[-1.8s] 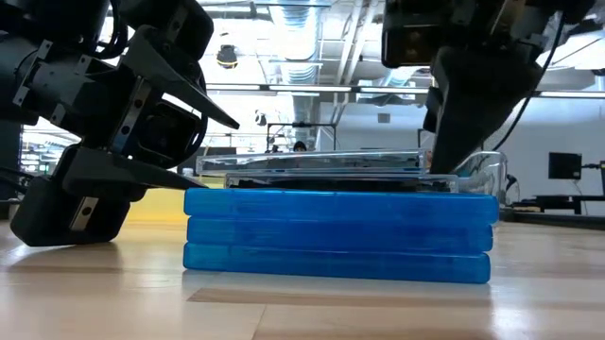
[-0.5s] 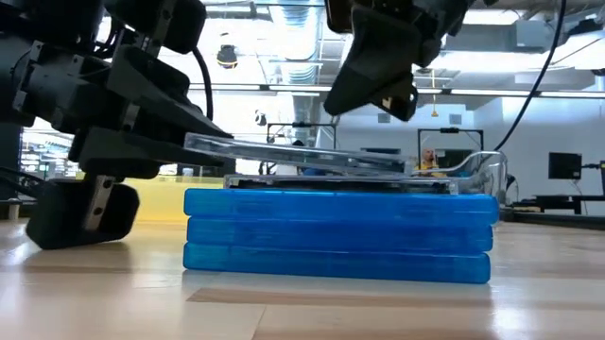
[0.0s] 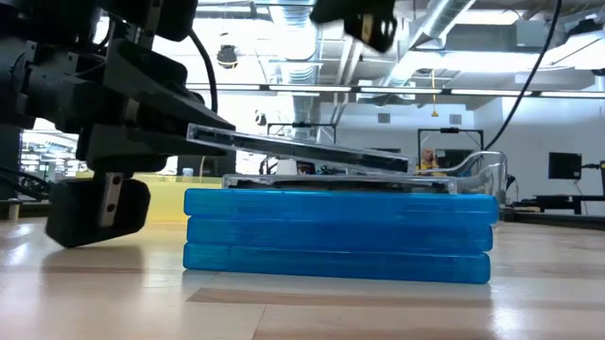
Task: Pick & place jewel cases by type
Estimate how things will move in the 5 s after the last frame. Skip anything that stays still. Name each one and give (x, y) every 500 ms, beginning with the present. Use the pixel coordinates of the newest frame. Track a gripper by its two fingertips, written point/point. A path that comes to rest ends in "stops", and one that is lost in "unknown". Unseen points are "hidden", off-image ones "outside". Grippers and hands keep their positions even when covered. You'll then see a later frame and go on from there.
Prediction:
clear jewel case with black tray: (301, 150) (317, 87) hidden (236, 4) hidden hidden hidden hidden hidden hidden hidden
robot's left gripper: (220, 156)/(222, 147) (249, 75)/(250, 66) outside (202, 14)/(201, 9) outside outside outside outside outside outside outside
robot's right gripper: (316, 17)/(316, 17) outside outside outside outside outside outside outside outside outside outside

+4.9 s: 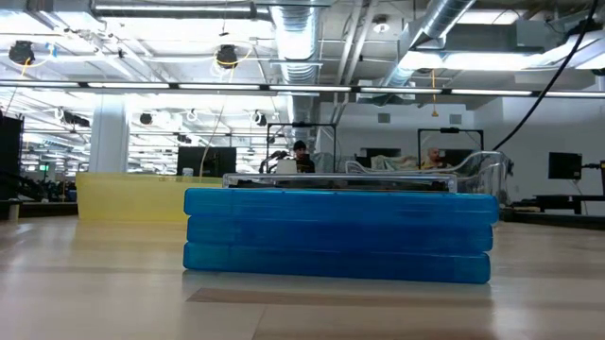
clear jewel case with black tray: hidden hidden hidden hidden hidden hidden hidden (428, 70) (429, 103) (429, 137) (430, 169)
robot's left gripper: outside outside (206, 13)/outside (202, 28)/outside (202, 32)/outside (203, 34)/(215, 1) (201, 36)/(212, 4) (200, 40)/(213, 10) (199, 43)/(212, 14) stops
robot's right gripper: outside outside outside outside outside outside outside (432, 59)/(433, 60) (438, 91)/(439, 91) (430, 129)/(431, 128) (439, 158)/(439, 156)

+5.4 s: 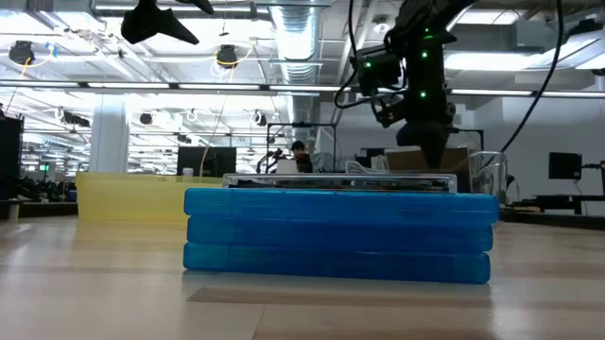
clear jewel case with black tray: (340, 183) (340, 183) (340, 183) (340, 183) (340, 183) (340, 183) (340, 183) (340, 183) (340, 183) (340, 183) (323, 182)
translucent blue disc case: (341, 206) (341, 206) (341, 206) (341, 206) (341, 206) (341, 206) (341, 206) (341, 206) (341, 206) (341, 206) (316, 205)
robot's left gripper: (199, 43)/(212, 15) (199, 43)/(212, 15) (199, 43)/(212, 15) (196, 46)/(209, 19) (199, 55)/(214, 28) (225, 100)/(241, 64) (237, 108)/(259, 65) (258, 129)/(288, 82) (256, 133)/(288, 88) (256, 139)/(287, 96) (249, 161)/(281, 125)
robot's right gripper: (433, 169)/(434, 168) (432, 176)/(438, 170) (420, 179)/(431, 177) (411, 164)/(424, 167) (408, 91)/(428, 105) (461, 36)/(478, 71) (454, 94)/(477, 144) (442, 151)/(468, 192) (441, 153)/(466, 197) (411, 166)/(437, 215) (383, 163)/(403, 215)

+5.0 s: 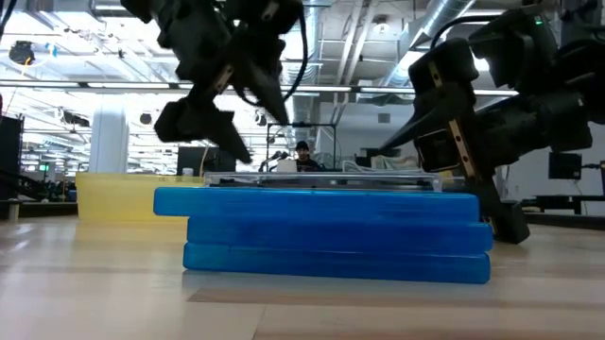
clear jewel case with black tray: (323, 182) (313, 178) (296, 106) (279, 34) hidden (274, 15) hidden hidden hidden hidden hidden
robot's left gripper: (249, 161)/(281, 125) (242, 186)/(276, 151) (269, 126)/(297, 85) (262, 30)/outside outside (219, 8)/outside (217, 19)/outside (218, 27)/outside (218, 30)/outside (193, 41)/(205, 6) (188, 47)/(201, 14)
robot's right gripper: (383, 163)/(403, 215) (393, 188)/(396, 195) (386, 169)/(388, 174) (345, 68)/(345, 74) outside outside/(310, 4) outside outside outside outside outside

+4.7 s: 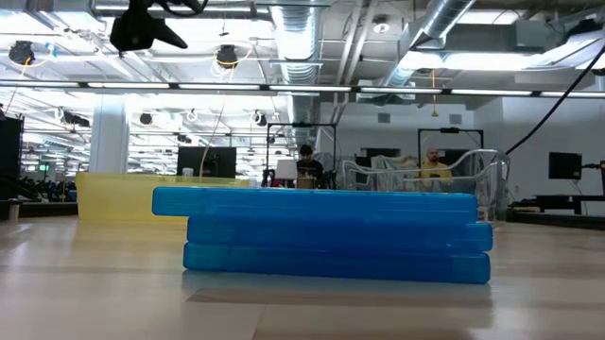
clear jewel case with black tray: hidden hidden (369, 73) (415, 86) (436, 131) (426, 127) (434, 109) (449, 115) (418, 104) (388, 73) (358, 12)
robot's left gripper: (187, 46)/(200, 14) (188, 47)/(201, 14) (189, 50)/(203, 19) (191, 55)/(206, 29) (193, 58)/(208, 36) (193, 57)/(208, 36) (196, 55)/(209, 33) (195, 55)/(209, 32) (215, 44)/(227, 18) (289, 12)/outside (293, 1)/outside
robot's right gripper: outside outside (389, 37)/(390, 38) (434, 51)/(437, 51) (462, 96)/(465, 98) (447, 97)/(450, 98) (427, 67)/(428, 68) (432, 85)/(432, 84) (415, 94)/(415, 94) (396, 13)/(398, 15) outside

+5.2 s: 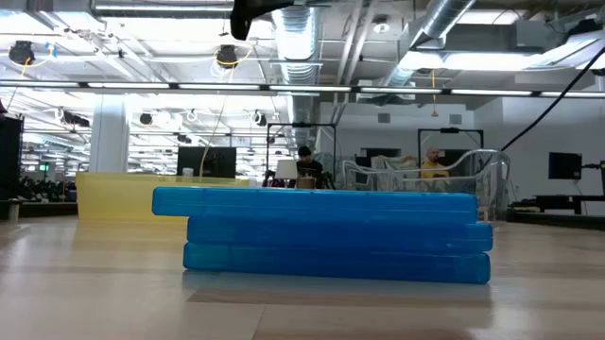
clear jewel case with black tray: (348, 0) hidden hidden hidden (318, 6) (330, 28) (373, 74) (423, 116) (431, 145) (422, 175) hidden
robot's left gripper: outside outside outside outside outside (315, 35)/(315, 35) (354, 77)/(354, 78) (396, 116)/(396, 117) (402, 146)/(402, 148) (398, 157)/(397, 164) (391, 152)/(392, 169)

